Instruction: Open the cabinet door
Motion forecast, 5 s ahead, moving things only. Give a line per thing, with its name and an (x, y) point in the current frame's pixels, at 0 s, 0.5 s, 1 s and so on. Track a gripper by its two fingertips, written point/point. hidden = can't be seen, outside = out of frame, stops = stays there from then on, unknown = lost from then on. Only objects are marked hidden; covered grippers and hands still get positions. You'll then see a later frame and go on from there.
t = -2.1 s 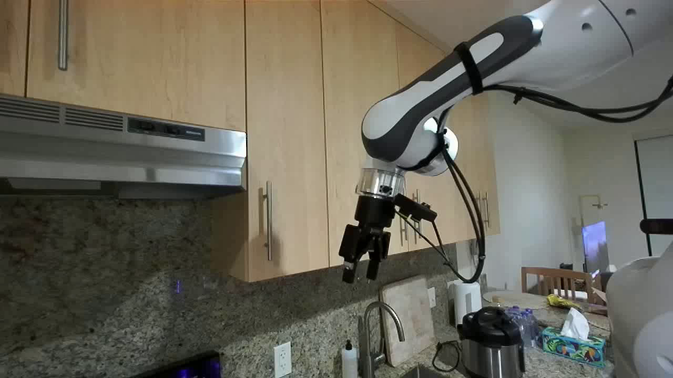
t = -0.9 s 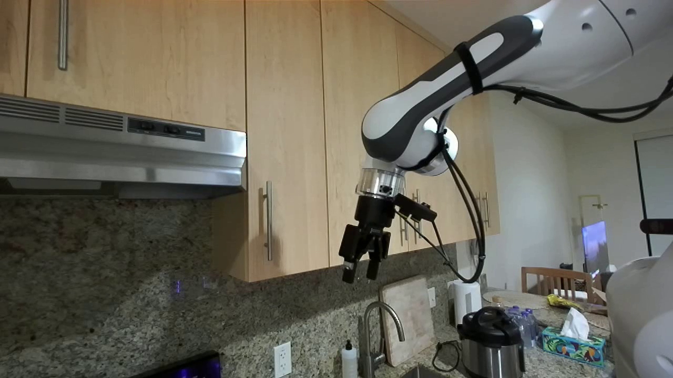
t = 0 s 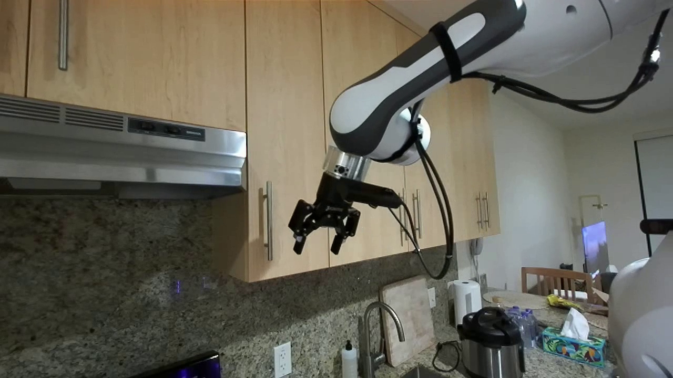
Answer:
gripper: (334, 253)/(299, 253) (317, 236)/(282, 235) (307, 238)/(271, 239) (309, 234)/(275, 233) (300, 233)/(266, 233) (298, 230)/(266, 234) (298, 232)/(267, 236) (299, 232)/(267, 236) (304, 234)/(272, 237) (305, 237)/(273, 237) (308, 239)/(276, 237)

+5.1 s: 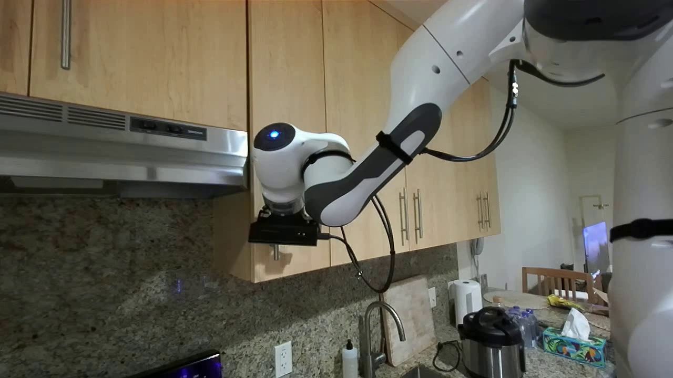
light wood cabinet door: (288, 138) (289, 138) (292, 138) (296, 138) (303, 139) (315, 140) (326, 141) (331, 141) stops
gripper: (309, 239)/(276, 237) (313, 239)/(280, 236) (316, 240)/(283, 236) (326, 241)/(292, 236) (336, 241)/(301, 235) (362, 237)/(328, 235) (375, 236)/(344, 234) (387, 234)/(358, 234) (424, 235)/(400, 238) (438, 226)/(422, 231) (431, 209)/(417, 219)

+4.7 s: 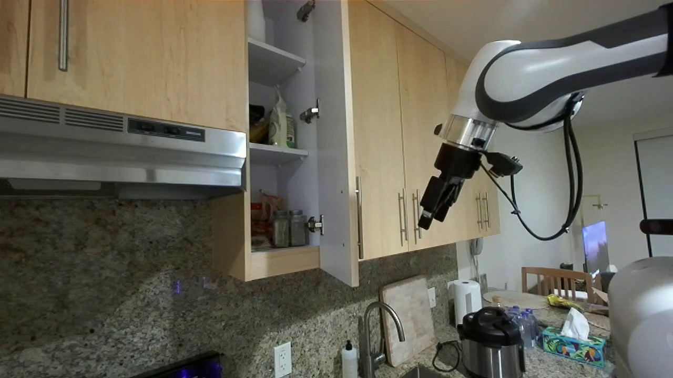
gripper: (439, 221)/(424, 228) (424, 204)/(410, 216) (389, 191)/(377, 205) (337, 177)/(315, 186) (323, 178)/(291, 179) (339, 177)/(305, 175) (355, 172)/(321, 167) (372, 172)/(338, 167) (386, 201)/(353, 196) (404, 230)/(371, 232) (418, 260)/(389, 270)

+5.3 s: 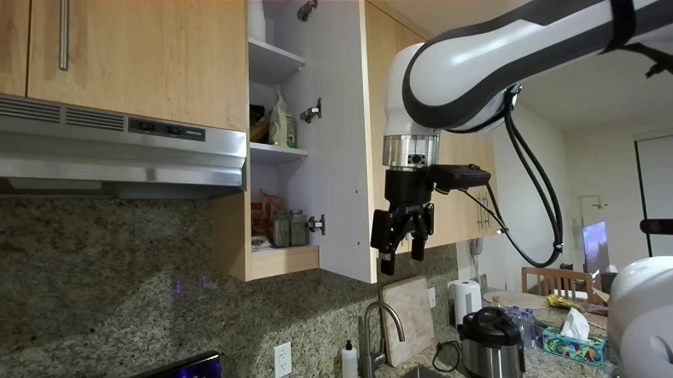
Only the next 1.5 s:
gripper: (417, 260)/(389, 273) (427, 253)/(400, 267) (435, 257)/(408, 272) (435, 256)/(408, 270)

